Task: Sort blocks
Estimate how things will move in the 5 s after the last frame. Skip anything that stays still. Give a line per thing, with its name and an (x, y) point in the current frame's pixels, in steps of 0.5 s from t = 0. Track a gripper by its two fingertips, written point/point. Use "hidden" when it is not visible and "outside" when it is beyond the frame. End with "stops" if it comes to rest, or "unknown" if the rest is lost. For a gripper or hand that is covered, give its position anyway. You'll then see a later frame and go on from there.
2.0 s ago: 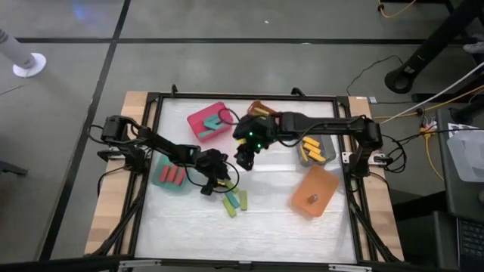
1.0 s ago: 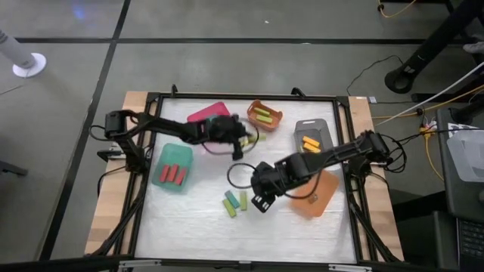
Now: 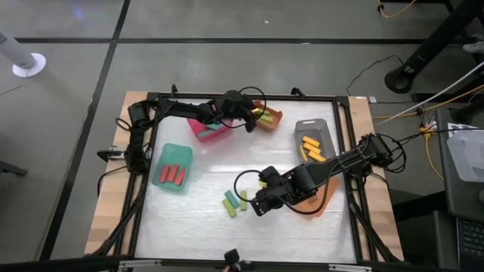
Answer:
lime green block: (244, 200) hidden hidden hidden hidden hidden hidden (262, 120) hidden hidden (262, 120)
robot's left gripper: (259, 108)/(262, 115) (238, 113)/(241, 121) (210, 125)/(213, 133) (210, 150)/(212, 158) (207, 168)/(206, 178) (206, 168)/(205, 178) (218, 165)/(216, 176) (225, 166)/(224, 176) (232, 182)/(229, 192) (232, 193)/(228, 201) (232, 194)/(228, 202)
robot's right gripper: (262, 200)/(270, 195) (244, 197)/(252, 195) (239, 202)/(246, 200) (241, 200)/(248, 198) (243, 198)/(246, 197) (245, 167)/(248, 166) (260, 122)/(263, 120) (263, 116)/(269, 113) (256, 125)/(263, 121) (249, 143)/(256, 139) (253, 164)/(260, 159)

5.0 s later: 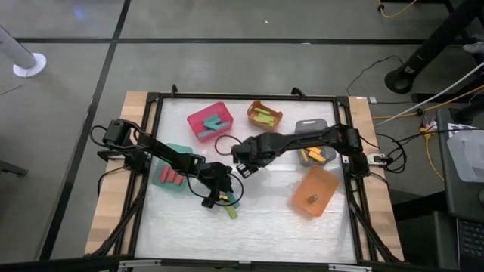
teal block: (233, 199) (233, 199) (233, 198) (234, 197) (237, 191) (237, 177) (226, 132) (214, 116) (208, 117) stops
robot's left gripper: (232, 194)/(228, 202) (234, 190)/(231, 198) (233, 188)/(229, 196) (234, 188)/(229, 196) (233, 192)/(231, 196) (234, 176)/(233, 180) (219, 125)/(220, 129) (208, 116)/(211, 119) (203, 118)/(206, 121) (200, 117)/(205, 123) (207, 125)/(212, 130)
robot's right gripper: (253, 164)/(260, 159) (261, 164)/(269, 160) (261, 163)/(269, 159) (261, 163)/(269, 159) (261, 163)/(269, 159) (262, 169)/(269, 165) (248, 183)/(255, 178) (228, 195)/(235, 190) (226, 204)/(232, 200) (227, 210)/(233, 205) (225, 205)/(232, 201)

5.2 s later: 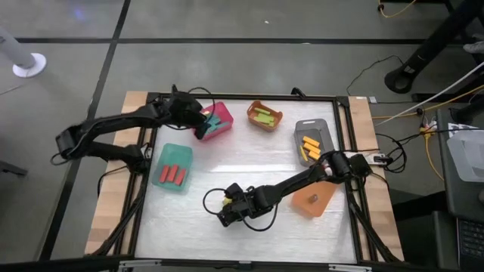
robot's left gripper: (206, 120)/(211, 126) (190, 118)/(193, 125) (165, 136)/(163, 144) (174, 141)/(170, 149) (186, 146)/(182, 154) (194, 147)/(193, 155) (194, 145)/(194, 154) (195, 147)/(195, 155) (193, 139)/(196, 147) stops
robot's right gripper: (226, 208)/(232, 203) (227, 208)/(234, 203) (228, 194)/(231, 192) (220, 173)/(223, 170) (229, 130)/(232, 126) (253, 106)/(256, 103) (260, 109)/(263, 106) (262, 117)/(268, 111) (262, 116)/(269, 108) (268, 129)/(273, 119) (287, 141)/(292, 131)

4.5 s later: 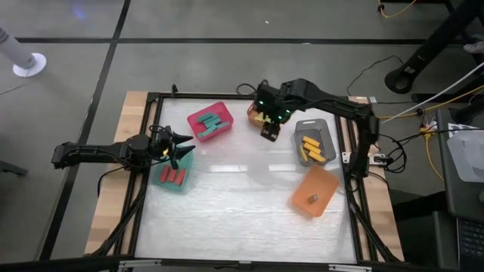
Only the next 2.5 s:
robot's right gripper: (268, 129)/(273, 119) (287, 141)/(292, 131) (285, 166)/(285, 157) (290, 174)/(288, 165) (301, 179)/(297, 170) (309, 174)/(303, 164)

